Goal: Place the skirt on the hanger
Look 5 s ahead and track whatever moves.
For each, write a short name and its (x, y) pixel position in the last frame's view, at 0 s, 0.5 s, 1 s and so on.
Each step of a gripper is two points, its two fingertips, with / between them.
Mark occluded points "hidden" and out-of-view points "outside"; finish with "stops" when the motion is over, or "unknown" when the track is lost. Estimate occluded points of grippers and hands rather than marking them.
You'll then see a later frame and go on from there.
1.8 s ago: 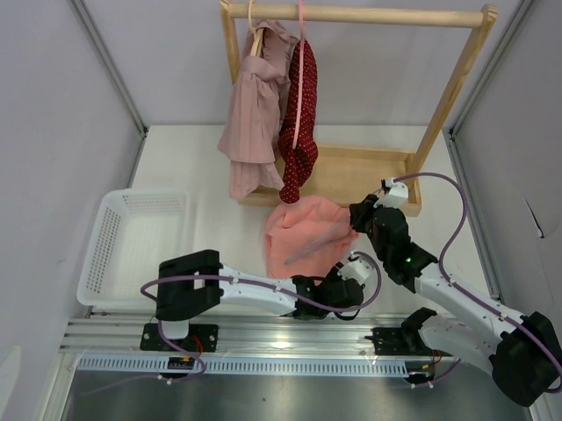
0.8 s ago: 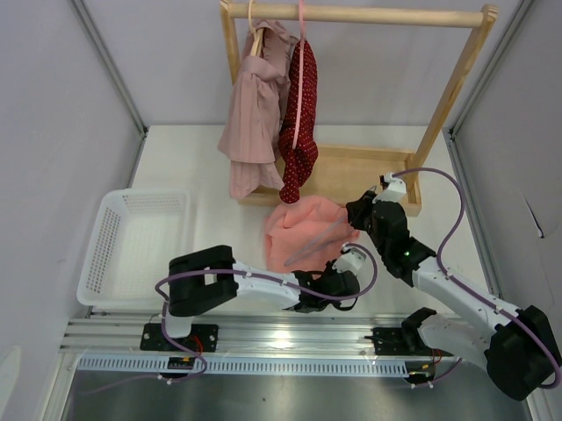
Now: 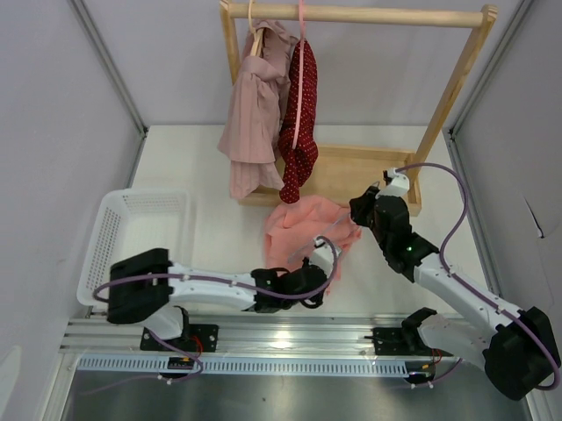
salmon pink skirt: (309, 239) (310, 239) (304, 240) (300, 241) (297, 243) (300, 246) (306, 247) (309, 250) stops
light blue wire hanger: (339, 226) (342, 225) (355, 225) (337, 218) (315, 225) (336, 228) (355, 228) (342, 239) (336, 237) (339, 234) (330, 231)
robot's left gripper: (329, 281)/(329, 281) (299, 265)/(299, 265) (262, 242)/(262, 242) (262, 239)/(262, 239) (259, 256)/(259, 256) (254, 254)/(254, 254) (285, 256)/(287, 258) (279, 253)/(292, 263) (315, 237)/(331, 250) (329, 244)/(335, 249) (308, 244)/(308, 244)
robot's right gripper: (353, 200)/(357, 201) (358, 197)/(362, 198) (362, 189)/(365, 190) (346, 189)/(348, 189) (322, 190)/(323, 191) (353, 188)/(355, 189) (378, 184)/(380, 185) (355, 203)/(356, 203) (342, 203)/(343, 203) (345, 200)/(346, 200) (334, 202)/(349, 204)

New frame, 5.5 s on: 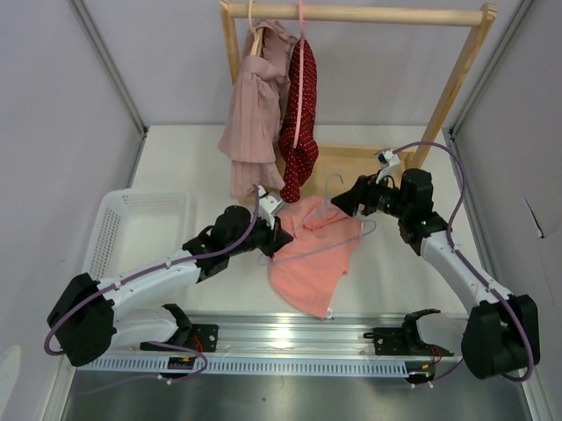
salmon pink skirt: (314, 253) (316, 254) (318, 256) (318, 259) (317, 257) (317, 255) (317, 254) (314, 252) (316, 248) (314, 247) (306, 241)
light blue wire hanger: (321, 229) (323, 235) (326, 239) (330, 241) (330, 240) (330, 239) (330, 239) (329, 239) (333, 230) (335, 228) (327, 234)
robot's left gripper: (292, 238)/(292, 238) (294, 244)/(294, 244) (290, 246)/(290, 247) (274, 222)/(288, 234) (288, 298)/(302, 312) (292, 305)/(307, 320) (288, 306)/(303, 321) (285, 310)/(290, 315) (274, 279)/(274, 279) (264, 259)/(264, 259) (265, 230)/(265, 230)
robot's right gripper: (332, 200)/(345, 194) (312, 216)/(321, 207) (312, 214)/(313, 213) (315, 215)/(316, 214) (318, 208)/(319, 208) (318, 208)/(319, 208) (317, 208)/(319, 208) (317, 207)/(318, 207) (322, 198)/(323, 198) (327, 187)/(328, 187) (315, 202)/(316, 202)

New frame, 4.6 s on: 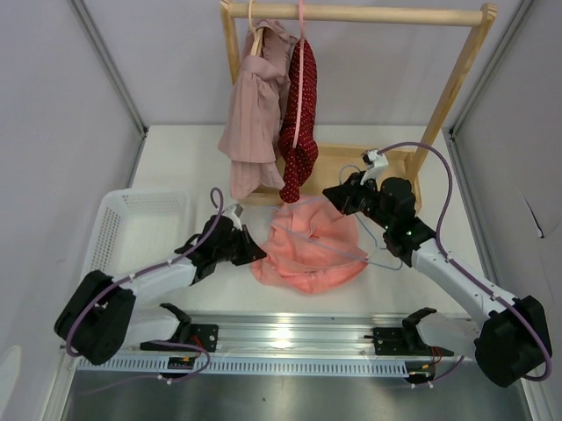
salmon pink skirt: (313, 246) (303, 239) (301, 243) (296, 252) (296, 253) (297, 253) (297, 252) (298, 252) (301, 251) stops
light blue wire hanger: (335, 228) (323, 236) (320, 238) stops
robot's left gripper: (265, 254)/(265, 254) (263, 222)/(263, 222) (260, 220)/(264, 219) (261, 238)/(269, 239) (254, 290)/(260, 292) (253, 292)/(260, 295) (255, 292)/(261, 295) (256, 289)/(256, 289) (265, 273)/(265, 273) stops
robot's right gripper: (326, 190)/(327, 190) (317, 200)/(318, 200) (311, 207)/(312, 207) (307, 209)/(309, 209) stops

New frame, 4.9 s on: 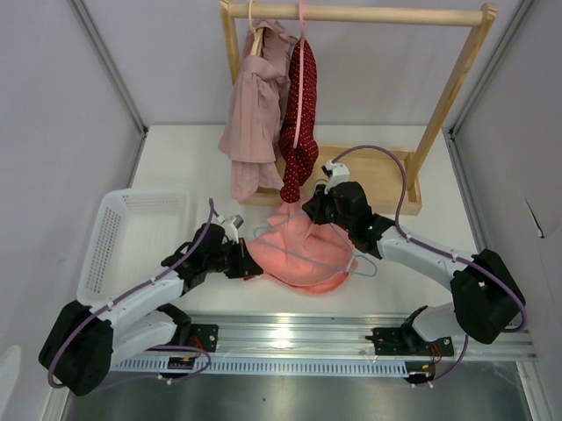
light blue wire hanger: (316, 238) (318, 239) (323, 239) (326, 239) (329, 237) (327, 238) (324, 237) (321, 234) (319, 236) (316, 238) (309, 239)
robot's left gripper: (262, 271)/(262, 271) (259, 272)/(259, 272) (255, 266)/(255, 266) (254, 260)/(254, 260) (251, 257)/(251, 257) (248, 253)/(248, 253) (247, 240)/(247, 240) (246, 228)/(246, 228) stops
robot's right gripper: (306, 206)/(307, 205) (308, 207)/(309, 207) (317, 208)/(318, 208) (322, 207)/(324, 206) (323, 206)/(324, 206) (324, 207)/(325, 207) (320, 193)/(321, 193) (315, 198)/(316, 198) (311, 204)/(312, 204) (309, 207)/(310, 207) (301, 208)/(302, 207)

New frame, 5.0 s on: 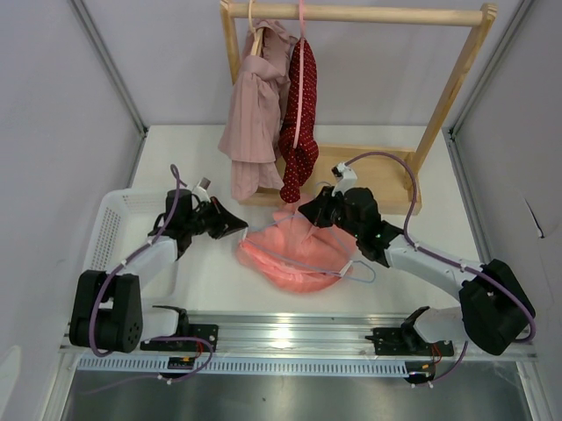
salmon pink skirt: (299, 246) (298, 248) (298, 249) (300, 250) (305, 252) (307, 254) (311, 255) (314, 256) (322, 255) (335, 253) (339, 249)
light blue wire hanger: (309, 239) (306, 241) (306, 244) (309, 244) (313, 240) (316, 241) (320, 240) (325, 239) (332, 234) (346, 214) (355, 199)
robot's left gripper: (247, 224)/(247, 224) (253, 227)/(253, 227) (248, 225)/(249, 225) (247, 202)/(254, 209) (293, 188)/(298, 200) (306, 214)/(308, 225) (309, 225)/(310, 230) (315, 229)/(315, 229) (323, 225)/(323, 225) (341, 210)/(341, 210) (353, 200)/(353, 200)
robot's right gripper: (301, 208)/(302, 207) (294, 208)/(295, 208) (297, 213)/(298, 213) (304, 207)/(304, 207) (307, 202)/(308, 202) (309, 203)/(310, 202) (314, 198)/(315, 198) (317, 199)/(317, 198) (323, 194)/(324, 193) (340, 174)/(345, 173) (343, 157)/(372, 156)

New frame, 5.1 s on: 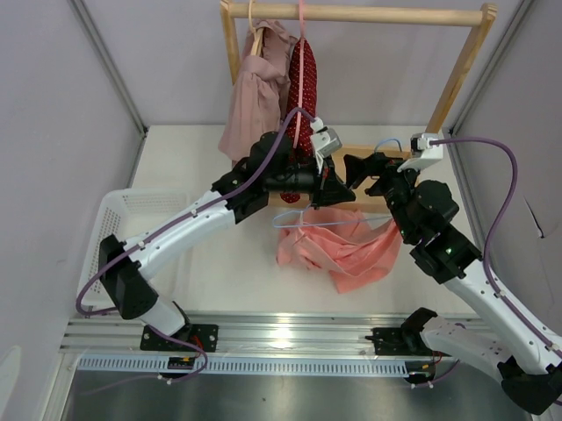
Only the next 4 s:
salmon pink skirt: (340, 247) (345, 239) (350, 218) (352, 179) (340, 172) (338, 162) (336, 160) (337, 163) (336, 165)
light blue wire hanger: (357, 196) (359, 180) (357, 145) (358, 97) (355, 77) (349, 68) (345, 68) (349, 70) (347, 75)
robot's left gripper: (356, 196)/(356, 196) (361, 180)/(361, 180) (353, 151)/(353, 151) (355, 97)/(355, 97) (354, 81)/(354, 81) (350, 68)/(350, 68) (350, 71)/(350, 71) (352, 78)/(352, 78) (344, 75)/(358, 79)
robot's right gripper: (347, 155)/(380, 156) (366, 154)/(400, 160) (398, 140)/(432, 150) (427, 122)/(461, 136) (427, 122)/(461, 136) (423, 122)/(458, 136) (419, 126)/(454, 139) (416, 131)/(451, 144) (415, 133)/(450, 146)

